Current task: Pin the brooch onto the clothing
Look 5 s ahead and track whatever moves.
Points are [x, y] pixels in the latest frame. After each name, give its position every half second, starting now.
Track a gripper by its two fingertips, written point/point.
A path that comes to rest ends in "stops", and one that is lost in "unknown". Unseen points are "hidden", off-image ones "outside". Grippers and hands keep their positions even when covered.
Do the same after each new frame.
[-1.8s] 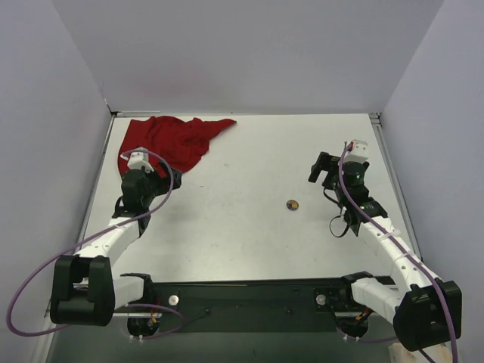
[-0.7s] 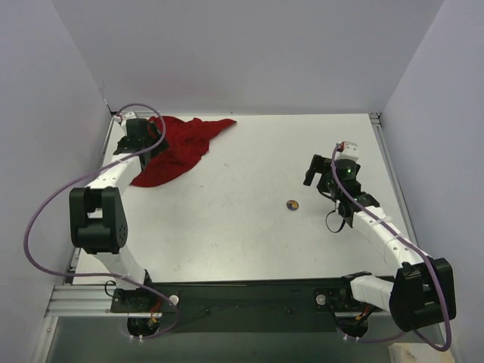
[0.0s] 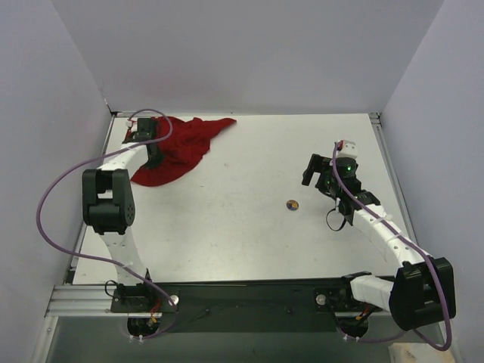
red T-shirt: [169, 147] [196, 164] [204, 171] [210, 176] [210, 176] [210, 176] [210, 176] [211, 175] [209, 181] stops
small round brooch: [292, 205] [292, 205] [292, 205] [292, 205] hidden hidden [327, 207] stops
robot's left gripper: [156, 164]/[156, 164] [210, 185]/[210, 185] [190, 181]/[216, 181] [173, 191]/[196, 187] [174, 191]/[197, 186] [174, 192]/[196, 186] [195, 189]/[215, 186] [221, 191]/[221, 191] [222, 193]/[222, 193] [195, 219]/[219, 220] [134, 211]/[152, 194]
robot's right gripper: [305, 173]/[332, 179] [303, 175]/[329, 180] [284, 186]/[299, 187] [278, 199]/[279, 199] [297, 202]/[298, 203] [312, 205]/[314, 206] [261, 182]/[276, 183] [264, 181]/[280, 183] [262, 178]/[283, 181] [246, 185]/[267, 184] [234, 193]/[254, 189]

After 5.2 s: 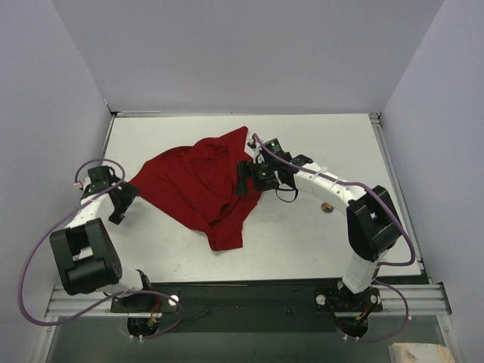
red T-shirt: [207, 184] [208, 184] [212, 183] [223, 183] [229, 191] [230, 201] [230, 201] [230, 201] [233, 198] [227, 172] [229, 165]
robot's left gripper: [124, 216]/[136, 196] [126, 194]/[136, 179] [149, 165]/[149, 165] [219, 140]/[219, 140] [231, 252]/[231, 252] [222, 250]/[222, 250] [221, 251]/[221, 251] [222, 249]/[222, 249] [222, 196]/[222, 196] [161, 90]/[161, 90] [130, 95]/[130, 95]
robot's right gripper: [237, 193]/[257, 189] [252, 186]/[272, 185] [262, 177]/[282, 177] [271, 172]/[293, 173] [267, 177]/[289, 178] [235, 169]/[254, 169] [234, 155]/[250, 156] [235, 149]/[238, 150] [251, 124]/[253, 124] [301, 69]/[303, 69] [343, 90]/[346, 89]

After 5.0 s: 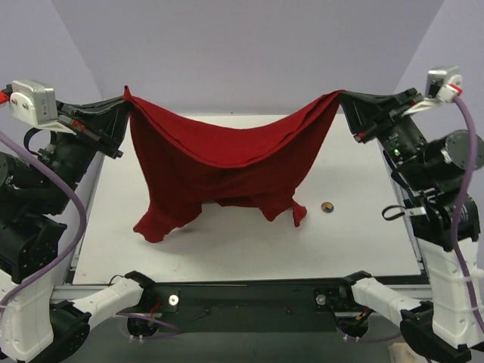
red T-shirt: [229, 164] [235, 185] [220, 119] [219, 65] [227, 135] [226, 166] [229, 174] [232, 183] [233, 191] stops
robot's left gripper: [131, 95]/[131, 95] [130, 74]/[130, 74] [113, 43]/[113, 43] [103, 14]/[103, 14] [148, 159]/[148, 159] [158, 210]/[158, 210] [163, 223]/[163, 223] [161, 239]/[164, 236] [152, 247]/[170, 229] [172, 227]/[191, 214] [183, 223]/[203, 211]
robot's right gripper: [340, 90]/[343, 89] [334, 72]/[336, 71] [322, 25]/[324, 26] [340, 15]/[342, 16] [314, 152]/[316, 153] [315, 208]/[317, 209] [318, 232]/[320, 233] [316, 248]/[320, 250] [308, 240]/[325, 250] [296, 243]/[298, 243] [294, 252]/[296, 252]

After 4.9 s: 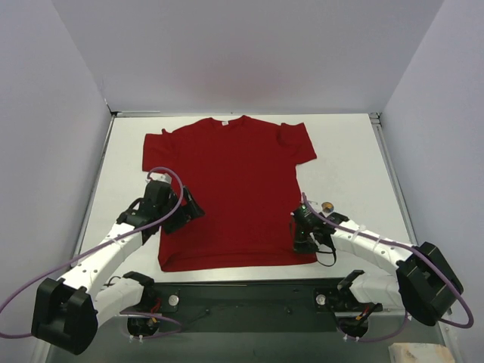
red T-shirt: [233, 191] [233, 191] [233, 191] [233, 191] [233, 191] [231, 192] [231, 192] [231, 197] [231, 204] stops
robot's left gripper: [184, 224]/[204, 213] [182, 205]/[202, 194] [168, 158]/[168, 158] [156, 164]/[156, 164] [150, 165]/[150, 165] [146, 168]/[146, 168] [201, 157]/[201, 157] [227, 210]/[227, 210] [224, 224]/[224, 224] [201, 190]/[201, 190] [188, 167]/[188, 167]
robot's right gripper: [294, 251]/[296, 251] [291, 222]/[293, 223] [304, 142]/[306, 143] [312, 138]/[313, 140] [315, 151]/[316, 153] [322, 155]/[322, 157] [315, 155]/[317, 156] [282, 206]/[284, 206] [283, 214]/[284, 214] [287, 220]/[289, 221] [307, 202]/[309, 203]

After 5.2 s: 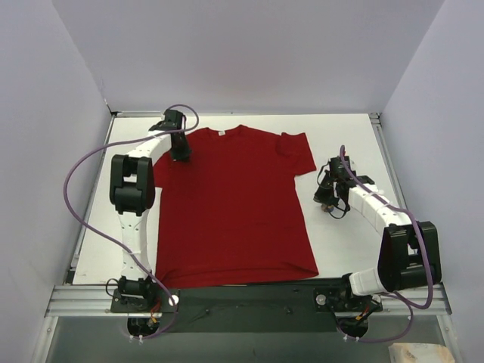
small round brooch: [327, 207] [327, 207] [327, 207] [327, 207] [325, 206] [319, 205] [315, 205] [316, 198] [317, 188] hidden hidden
robot's left gripper: [187, 161]/[187, 161] [197, 156]/[202, 155] [266, 162]/[279, 161] [296, 186]/[305, 187] [304, 200]/[312, 201] [307, 203]/[315, 204] [308, 203]/[315, 204] [308, 203]/[316, 204] [296, 186]/[310, 190] [247, 176]/[267, 187] [242, 184]/[259, 196]
robot's right gripper: [315, 199]/[317, 200] [327, 197]/[335, 202] [334, 204]/[345, 216] [332, 203]/[339, 212] [331, 202]/[335, 208] [323, 200]/[327, 205] [319, 201]/[321, 205] [318, 200]/[319, 201] [322, 186]/[324, 187] [283, 176]/[284, 177] [260, 182]/[262, 183]

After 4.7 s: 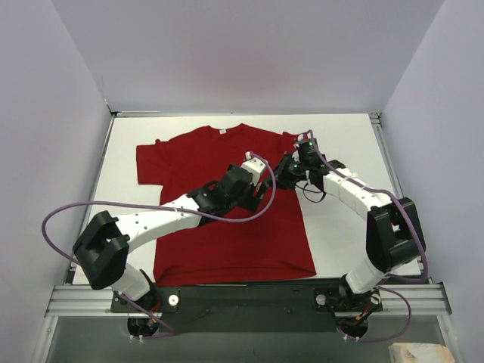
small round brooch: hidden hidden hidden hidden hidden [245, 184] [250, 187] [249, 187] [247, 185] [254, 174] [256, 165]
robot's left gripper: [239, 185]/[258, 197] [247, 187]/[262, 198] [250, 182]/[260, 188] [256, 182]/[256, 182] [237, 173]/[237, 173] [246, 185]/[246, 185] [250, 187]/[250, 187] [249, 187]/[249, 187] [246, 185]/[248, 188] [235, 165]/[242, 173] [249, 165]/[252, 167]
robot's right gripper: [264, 182]/[266, 183] [260, 180]/[261, 182] [258, 180]/[259, 181] [257, 177]/[259, 180] [263, 164]/[276, 175] [259, 167]/[268, 171] [252, 176]/[257, 177] [250, 181]/[252, 181] [250, 182]/[250, 182] [260, 171]/[261, 171] [261, 162]/[262, 162]

